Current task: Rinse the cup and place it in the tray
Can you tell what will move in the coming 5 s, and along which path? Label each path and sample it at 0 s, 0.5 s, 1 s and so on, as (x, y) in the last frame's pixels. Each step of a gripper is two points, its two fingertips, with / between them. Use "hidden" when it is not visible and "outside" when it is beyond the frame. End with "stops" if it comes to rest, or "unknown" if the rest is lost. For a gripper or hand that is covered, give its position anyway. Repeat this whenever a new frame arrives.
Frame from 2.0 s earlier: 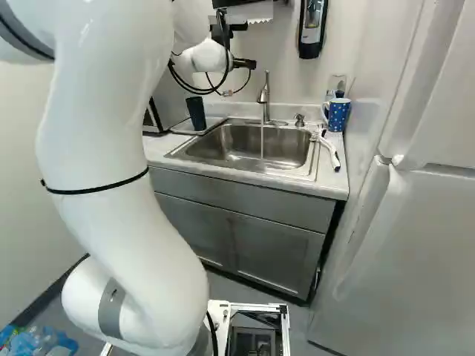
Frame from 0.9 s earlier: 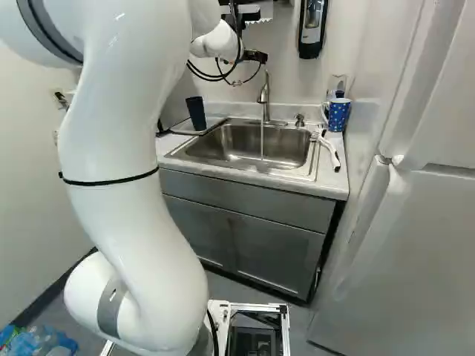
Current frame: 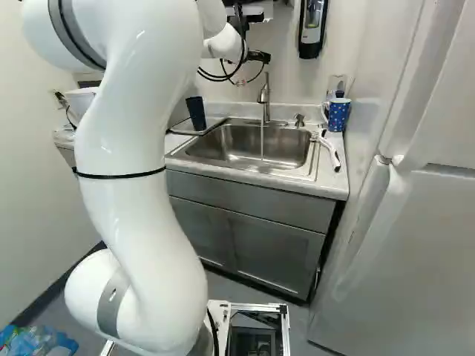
black robot gripper: (240, 56)/(267, 60) (242, 56)/(269, 60) (244, 57)/(270, 61) (244, 58)/(270, 63) (243, 60)/(269, 65) (243, 61)/(269, 66) (243, 63)/(268, 69) (243, 66)/(268, 73) (241, 68)/(266, 75) (240, 65)/(266, 71) (235, 62)/(262, 67)

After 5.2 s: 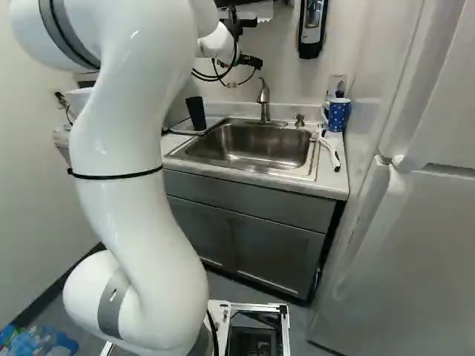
black robot gripper: (232, 62)/(260, 67) (220, 66)/(251, 70) (214, 74)/(247, 76) (212, 84)/(246, 87) (212, 92)/(248, 97) (214, 97)/(250, 104) stops

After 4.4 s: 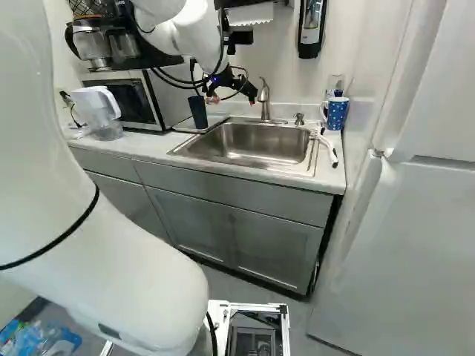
black robot gripper: (215, 99)/(252, 105) (215, 99)/(252, 105) (215, 99)/(252, 105) (215, 99)/(252, 105) (215, 99)/(252, 105) (215, 99)/(252, 105) (215, 102)/(252, 108) (216, 110)/(252, 115) (213, 122)/(249, 125) (209, 136)/(246, 139) (204, 151)/(242, 152)

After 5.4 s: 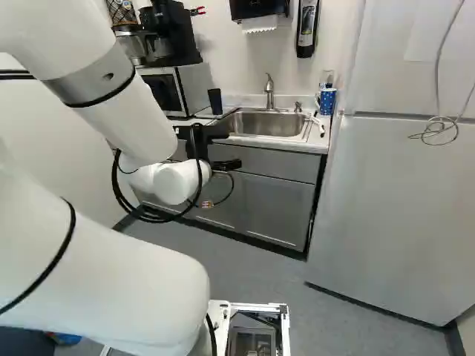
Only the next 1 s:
black robot gripper: (201, 163)/(239, 163) (199, 168)/(237, 168) (197, 173)/(236, 172)

